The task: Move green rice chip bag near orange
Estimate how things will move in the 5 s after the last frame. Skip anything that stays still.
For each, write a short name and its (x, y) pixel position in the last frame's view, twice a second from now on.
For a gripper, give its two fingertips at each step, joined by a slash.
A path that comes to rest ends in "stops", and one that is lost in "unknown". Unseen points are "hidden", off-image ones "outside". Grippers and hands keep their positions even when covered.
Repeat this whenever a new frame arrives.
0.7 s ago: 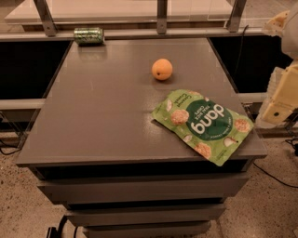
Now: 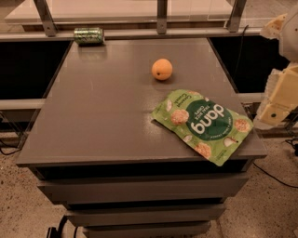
green rice chip bag: (205, 124) (205, 124) (205, 124) (203, 124) (199, 126) (198, 127) (197, 128) (196, 127) (195, 127) (198, 118) (210, 93)
robot gripper: (258, 127)/(262, 33) (239, 135)/(248, 55) (219, 143)/(234, 77) (202, 150)/(221, 96) (191, 159)/(209, 106) (190, 158)/(207, 110) (189, 156)/(204, 118) (188, 153)/(198, 131) (189, 151)/(194, 139) (193, 141)/(196, 135) (206, 116)/(209, 110)

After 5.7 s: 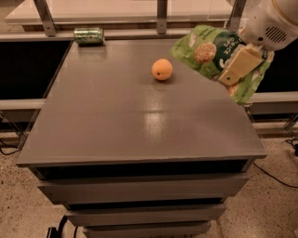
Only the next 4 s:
green rice chip bag: (225, 59) (223, 51) (221, 42) (218, 37) (213, 40) (209, 48) (207, 57) (205, 65) (206, 69)
robot gripper: (223, 83)/(225, 78) (219, 74)/(221, 69) (215, 65)/(217, 61) (209, 59)/(212, 55) (200, 58)/(203, 54) (194, 63)/(197, 60) (191, 70)/(194, 66) (190, 77)/(192, 74) (189, 82)/(192, 77)

